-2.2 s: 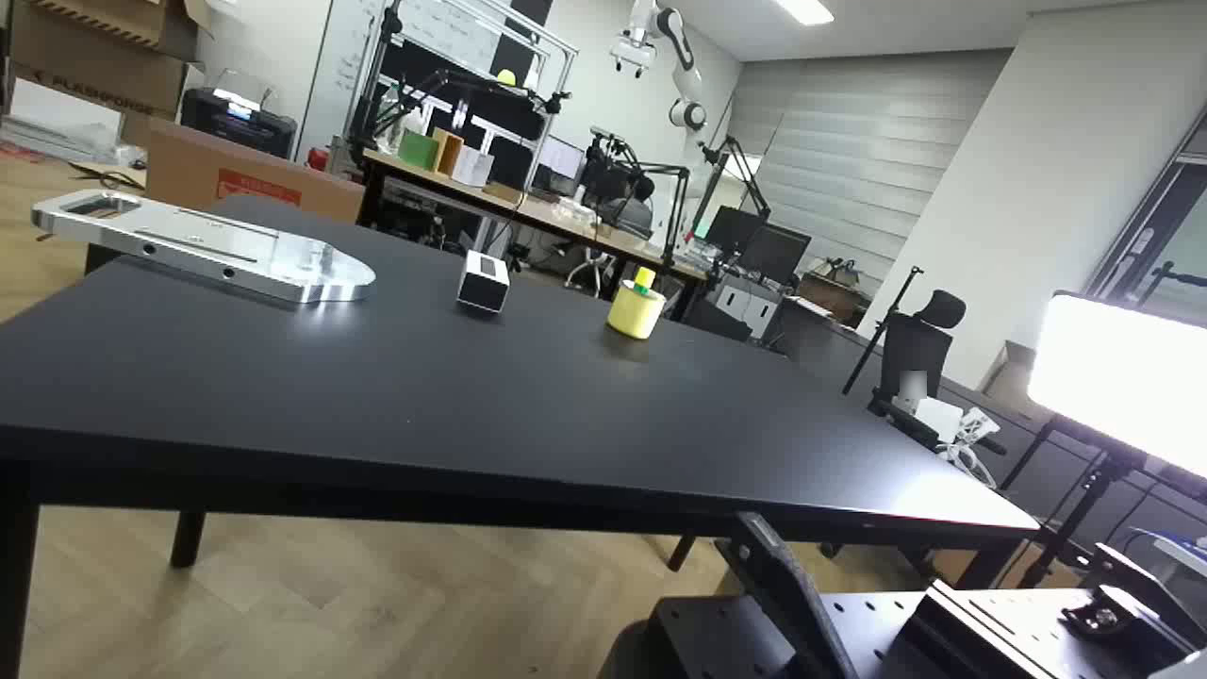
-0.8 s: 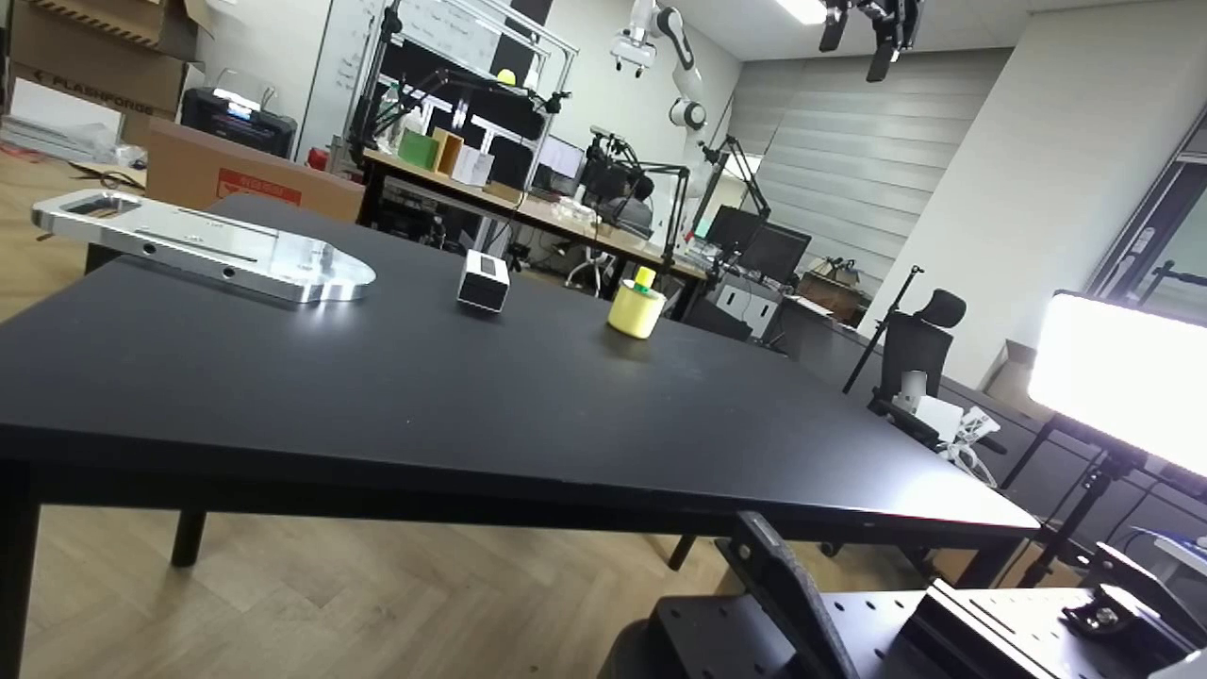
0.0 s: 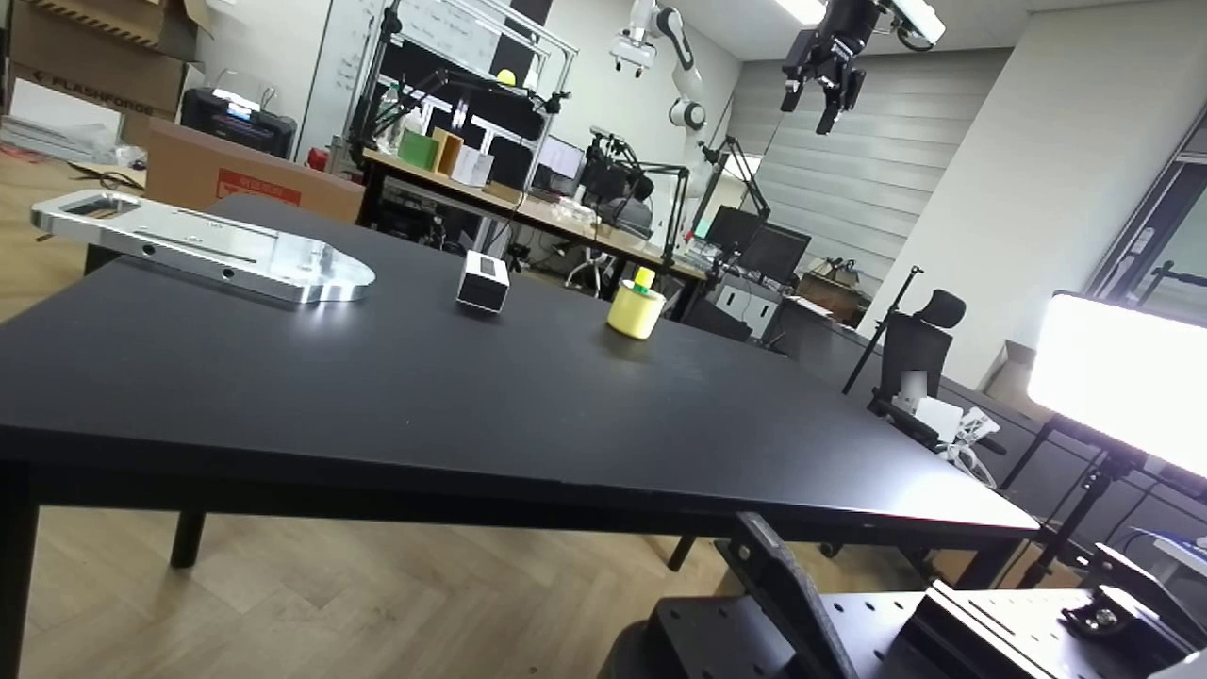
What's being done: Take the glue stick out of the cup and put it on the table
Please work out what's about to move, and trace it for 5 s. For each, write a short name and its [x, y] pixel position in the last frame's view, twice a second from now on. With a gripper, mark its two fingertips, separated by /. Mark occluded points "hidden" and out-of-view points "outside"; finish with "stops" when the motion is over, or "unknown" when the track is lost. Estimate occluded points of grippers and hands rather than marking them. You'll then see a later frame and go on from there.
green and yellow glue stick: [636, 298] [636, 298] [636, 298] [636, 298] [636, 298] [636, 298] [636, 298] [636, 298] [636, 298] [638, 292] [644, 272]
gripper: [820, 132]/[788, 112] [824, 131]/[792, 110] [788, 148]/[759, 134] [729, 191]/[703, 182] [691, 211]/[666, 203] [685, 236]/[660, 229] [682, 233]/[656, 226] [663, 265]/[637, 259] [651, 289]/[631, 284] [642, 283]/[632, 281] [650, 260]/[641, 257]

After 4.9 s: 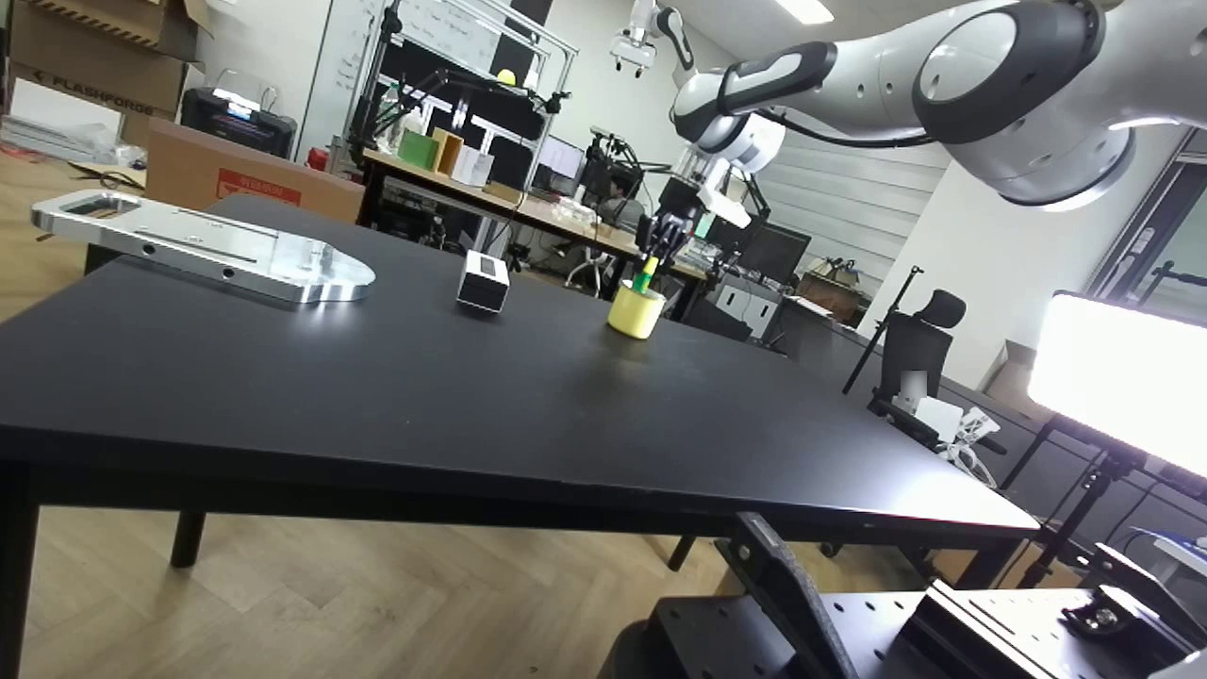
green and yellow glue stick: [641, 285] [653, 240] [658, 224] [660, 229] [658, 232] [658, 239] [674, 247] [703, 260] [712, 274] [710, 289] [708, 304]
gripper: [647, 272]/[637, 270] [661, 225]/[652, 221] [665, 212]/[656, 209] [667, 218]/[659, 214] [666, 220]/[658, 216] [663, 227]/[655, 225] [680, 229]/[672, 228] [709, 241]/[702, 240] [737, 262]/[732, 261] [750, 279]/[746, 279] [723, 285]/[719, 285]

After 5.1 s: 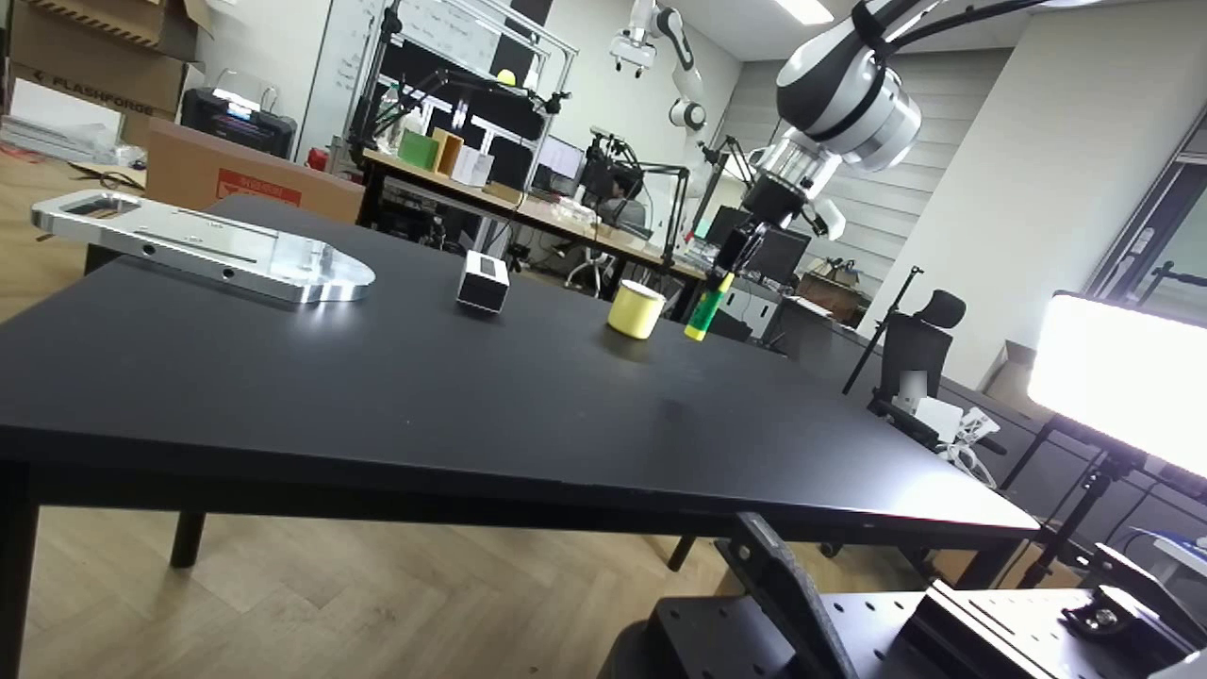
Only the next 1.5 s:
green and yellow glue stick: [707, 307] [693, 318] [679, 328] [674, 335]
gripper: [715, 287]/[710, 287] [696, 295]/[691, 295] [685, 310]/[680, 311] [679, 318]/[675, 319]

